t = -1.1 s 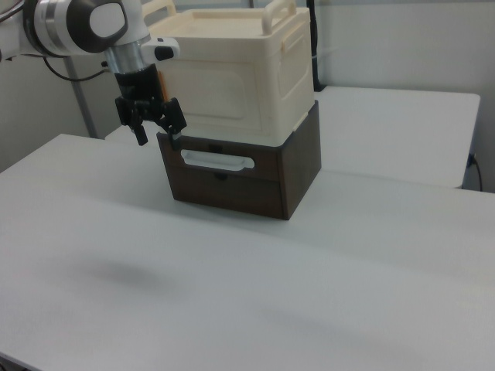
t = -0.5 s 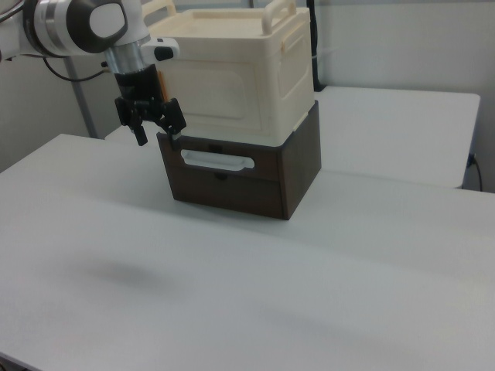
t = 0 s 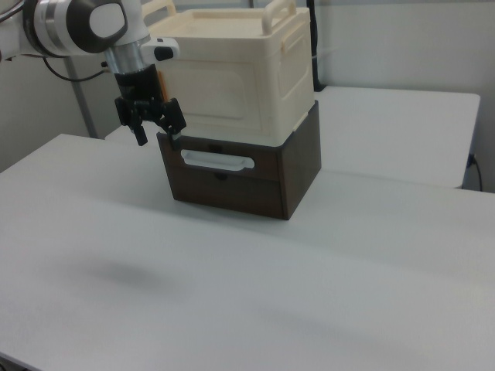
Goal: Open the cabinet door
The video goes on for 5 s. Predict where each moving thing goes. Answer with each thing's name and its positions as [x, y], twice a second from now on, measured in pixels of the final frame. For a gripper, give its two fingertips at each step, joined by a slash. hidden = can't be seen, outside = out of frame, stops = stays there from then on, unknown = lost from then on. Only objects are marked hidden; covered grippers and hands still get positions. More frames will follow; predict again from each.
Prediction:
gripper: [177, 150]/[146, 145] [179, 143]/[148, 138] [177, 113]/[146, 111] [177, 87]/[146, 84] [173, 87]/[145, 83] [177, 84]/[153, 83] [169, 85]/[157, 85] [163, 86]/[158, 86] [156, 94]/[150, 94] [161, 118]/[134, 119] [158, 80]/[129, 81]

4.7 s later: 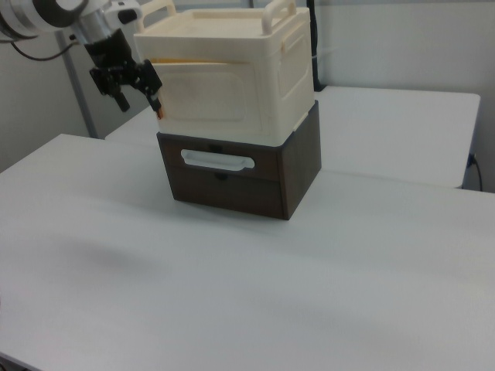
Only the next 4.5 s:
cream cabinet door with orange handle: [203, 98] [203, 98] [203, 98] [202, 100] [203, 104] [205, 113] [210, 120] [226, 124] [242, 127] [241, 127]
gripper: [157, 110]/[129, 111] [159, 69]/[128, 70] [155, 53]/[123, 54] [160, 59]/[128, 62] [162, 72]/[131, 75] [166, 90]/[134, 93] [182, 109]/[150, 111] [183, 130]/[150, 130] [192, 149]/[160, 146] [186, 160]/[154, 155]

